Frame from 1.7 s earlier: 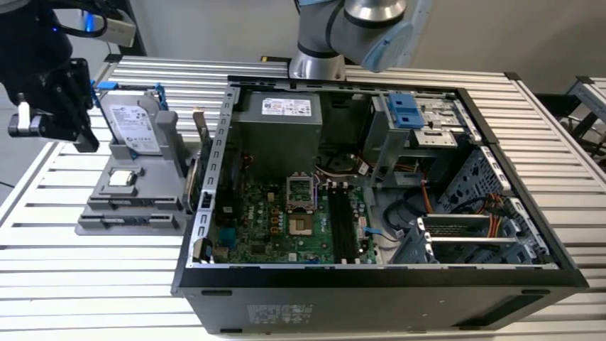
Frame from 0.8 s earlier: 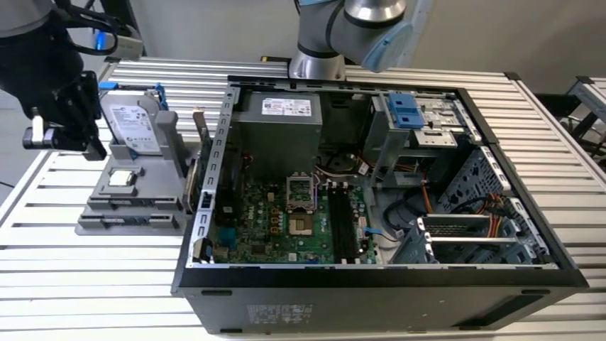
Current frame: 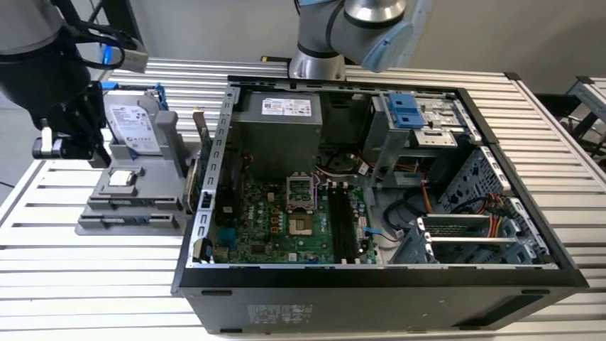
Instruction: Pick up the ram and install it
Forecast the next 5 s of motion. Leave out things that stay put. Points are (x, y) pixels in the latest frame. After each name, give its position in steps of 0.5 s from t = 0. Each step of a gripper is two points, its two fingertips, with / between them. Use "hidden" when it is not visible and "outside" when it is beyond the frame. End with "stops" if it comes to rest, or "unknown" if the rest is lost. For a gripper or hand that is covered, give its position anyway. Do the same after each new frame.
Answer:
gripper: (103, 163)/(103, 163) (103, 164)/(103, 164) (106, 151)/(97, 173) (108, 134)/(89, 184) (108, 134)/(89, 184) (109, 137)/(89, 186) (111, 141)/(92, 191) (114, 146)/(95, 195) (116, 150)/(99, 199) (119, 155)/(102, 203) (121, 159)/(105, 207)

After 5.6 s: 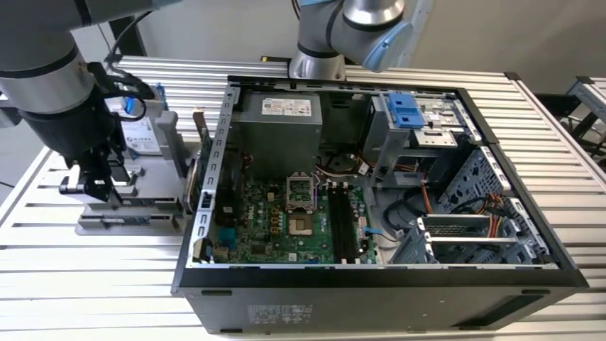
gripper: (124, 164)/(108, 211) (126, 169)/(110, 217) (127, 175)/(111, 223) (128, 181)/(112, 229) (131, 185)/(114, 233) (133, 188)/(117, 236) (135, 192)/(119, 239) (136, 193)/(121, 240) (137, 194)/(122, 241) (137, 194)/(122, 241) (133, 220)/(133, 220)

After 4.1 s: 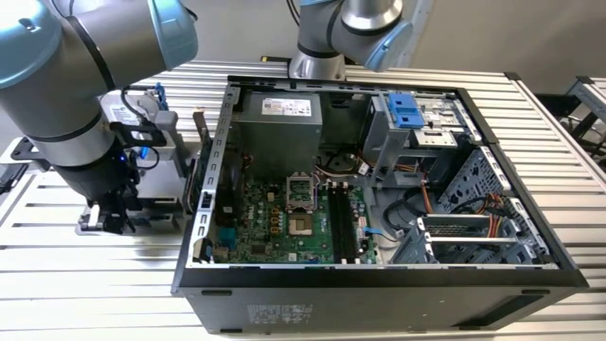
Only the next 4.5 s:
RAM stick: (127, 222) (127, 222) (127, 222) (127, 222) (126, 218) (123, 212) (118, 204) (114, 196) (110, 188) (106, 180)
gripper: (137, 194)/(122, 241) (135, 205)/(127, 232) (133, 220)/(133, 220) (133, 220)/(133, 220) (133, 220)/(133, 220) (129, 213)/(129, 213) (123, 205)/(123, 205) (119, 197)/(119, 197) (115, 190)/(115, 190) (108, 181)/(108, 181)

